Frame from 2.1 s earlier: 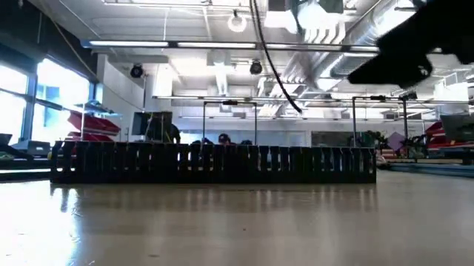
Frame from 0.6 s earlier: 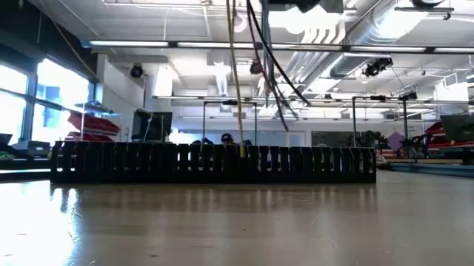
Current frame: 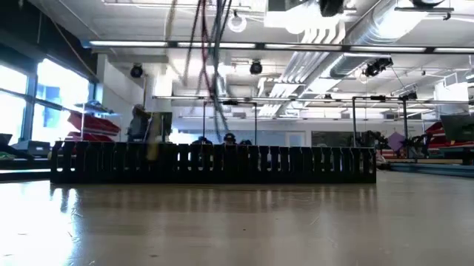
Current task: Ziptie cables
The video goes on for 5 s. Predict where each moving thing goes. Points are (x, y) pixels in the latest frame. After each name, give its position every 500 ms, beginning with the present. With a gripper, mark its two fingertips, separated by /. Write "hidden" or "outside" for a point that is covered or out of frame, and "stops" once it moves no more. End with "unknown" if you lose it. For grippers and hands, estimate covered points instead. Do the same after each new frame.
bundle of colored wires: (206, 44) (209, 47) (236, 48) (280, 52) (306, 58) (310, 56) (313, 54) (321, 53) (318, 53) (289, 77) (272, 92)
long black zip tie: hidden hidden hidden hidden (327, 33) (331, 32) (335, 31) (343, 31) (347, 25) (339, 39) (324, 46)
right gripper: outside outside outside (260, 42)/(264, 47) (303, 71)/(307, 74) (328, 85)/(333, 87) (353, 99)/(359, 100) (375, 102)/(380, 103) (384, 88)/(390, 90) (382, 92)/(393, 96) (339, 64)/(347, 69)

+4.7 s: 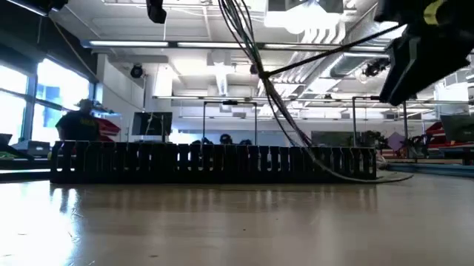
bundle of colored wires: (273, 92) (271, 92) (250, 95) (241, 92) (227, 68) (218, 63) (221, 64) (224, 66) (242, 65) (308, 55) (384, 48)
long black zip tie: (333, 52) (318, 42) (293, 89) (281, 83) (267, 55) (267, 41) (245, 38) (224, 35) (241, 32) (325, 27) (398, 25)
right gripper: (380, 100)/(394, 105) (311, 40)/(315, 44) (274, 102)/(280, 115) (243, 98)/(250, 104) (226, 89)/(230, 95) (232, 73)/(236, 81) (219, 70)/(223, 77) (207, 66)/(210, 73) (220, 67)/(224, 73) (293, 61)/(298, 67) (374, 57)/(380, 60)

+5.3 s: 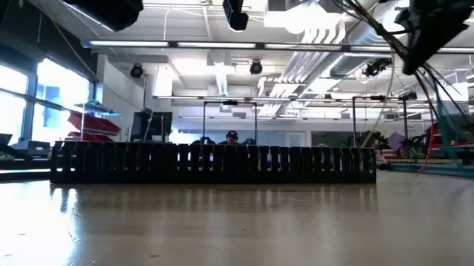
bundle of colored wires: (401, 53) (393, 63) (384, 74) (370, 85) (355, 102) (346, 122) (327, 139) (309, 142) (296, 128) (292, 126) (289, 118)
long black zip tie: (418, 28) (416, 41) (413, 55) (408, 68) (393, 89) (369, 104) (347, 93) (319, 117) (286, 176) (279, 173) (314, 160)
left gripper: outside outside outside outside outside (241, 75)/(249, 75) (216, 86)/(222, 86) (200, 73)/(207, 74) (202, 33)/(210, 34) (208, 22)/(216, 22) (209, 17)/(220, 16)
right gripper: (403, 71)/(409, 74) (406, 91)/(413, 95) (410, 112)/(417, 115) (405, 123)/(413, 127) (397, 123)/(404, 126) (404, 123)/(411, 127) (409, 119)/(419, 125) (405, 114)/(417, 121) (385, 121)/(397, 127) (358, 169)/(370, 177) (362, 172)/(369, 177)

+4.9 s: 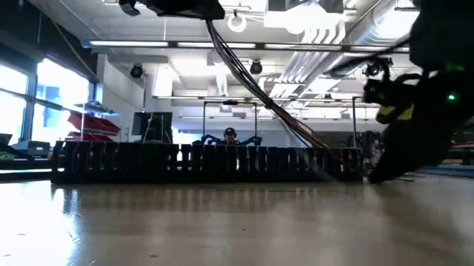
bundle of colored wires: (287, 120) (295, 112) (303, 104) (306, 104) (301, 116) (297, 128) (292, 140) (292, 139) (298, 121) (305, 103) (324, 87)
long black zip tie: (311, 164) (325, 144) (340, 123) (351, 121) (358, 145) (366, 170) (369, 185) (369, 179) (374, 164) (379, 150) (383, 135)
left gripper: (209, 17)/(220, 16) outside outside outside outside outside (225, 56)/(233, 53) (219, 63)/(226, 60) outside outside outside
right gripper: (368, 179)/(376, 183) (339, 147)/(345, 152) (309, 116)/(315, 121) (300, 104)/(305, 109) (320, 124)/(326, 128) (341, 143)/(347, 147) (362, 158)/(369, 162) (362, 156)/(370, 160) (330, 135)/(336, 139) (297, 114)/(302, 119) (309, 108)/(314, 113)

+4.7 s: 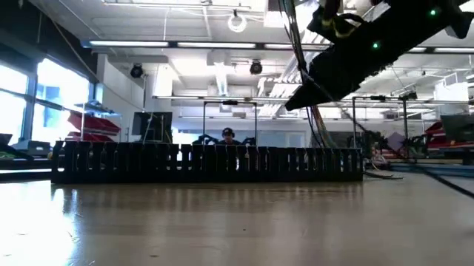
bundle of colored wires: (308, 96) (334, 80) (351, 72) (319, 99) (306, 123) (296, 132) (285, 142) (260, 133) (232, 141) (210, 159) (196, 165)
long black zip tie: (381, 144) (383, 130) (386, 124) (384, 158) (376, 173) (368, 181) (359, 189) (328, 201) (257, 212) (215, 87) (190, 57)
black slotted cable duct: (207, 163) (207, 163) (207, 163) (207, 163) (207, 163) (207, 163) (207, 163) (205, 163) (188, 163) (184, 163) (184, 163)
left gripper: outside outside outside outside (234, 56)/(240, 52) (226, 57)/(232, 53) (217, 58)/(223, 54) (182, 48)/(188, 45) (143, 84)/(149, 81) (114, 115)/(121, 111) (79, 129)/(85, 125)
right gripper: (284, 106)/(289, 111) (326, 110)/(330, 114) (360, 116)/(364, 120) (361, 137)/(366, 140) (364, 159)/(370, 163) (377, 153)/(386, 160) (390, 148)/(401, 157) (388, 145)/(396, 151) (382, 143)/(389, 148) stops

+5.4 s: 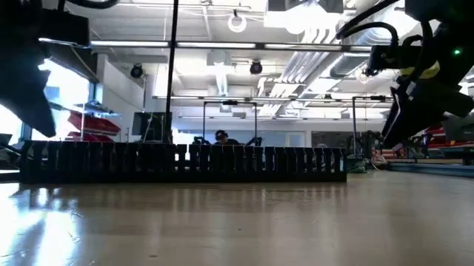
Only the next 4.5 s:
bundle of colored wires: (185, 167) (185, 167) (192, 167) (225, 168) (258, 169) (278, 170) stops
long black zip tie: (172, 58) (172, 58) (179, 57) (213, 53) (247, 48) (267, 46) stops
black slotted cable duct: (184, 163) (184, 163) (192, 163) (231, 165) (271, 167) (296, 168) stops
left gripper: (49, 137)/(55, 134) outside outside outside outside outside (115, 159)/(126, 159) (189, 141)/(197, 139) (187, 76)/(193, 71) (129, 64)/(136, 59)
right gripper: (380, 144)/(387, 149) (325, 150)/(333, 158) (286, 160)/(294, 166) (348, 164)/(358, 170) (409, 169)/(421, 174) (439, 137)/(450, 141) (420, 51)/(428, 53) (397, 25)/(403, 28) (316, 72)/(325, 77) (257, 134)/(268, 138)

